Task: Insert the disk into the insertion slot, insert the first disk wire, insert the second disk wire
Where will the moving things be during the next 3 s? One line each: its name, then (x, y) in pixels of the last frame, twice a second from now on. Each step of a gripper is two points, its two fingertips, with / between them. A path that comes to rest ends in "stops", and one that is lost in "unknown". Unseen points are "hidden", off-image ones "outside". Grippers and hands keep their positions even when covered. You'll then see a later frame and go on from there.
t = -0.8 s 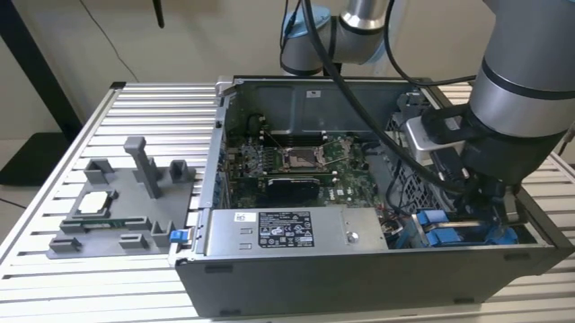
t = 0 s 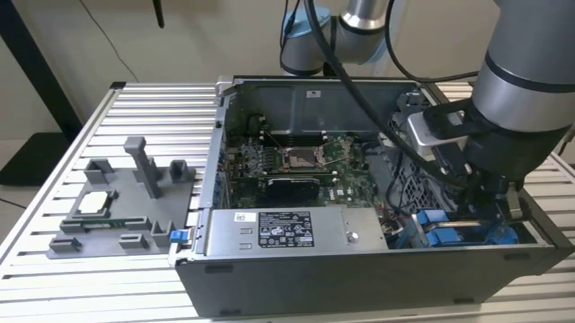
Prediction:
gripper: (457, 173)/(486, 231) (459, 169)/(489, 228) (458, 170)/(489, 229) (456, 172)/(486, 231) (457, 168)/(489, 227) (462, 159)/(496, 219) (469, 149)/(505, 209)

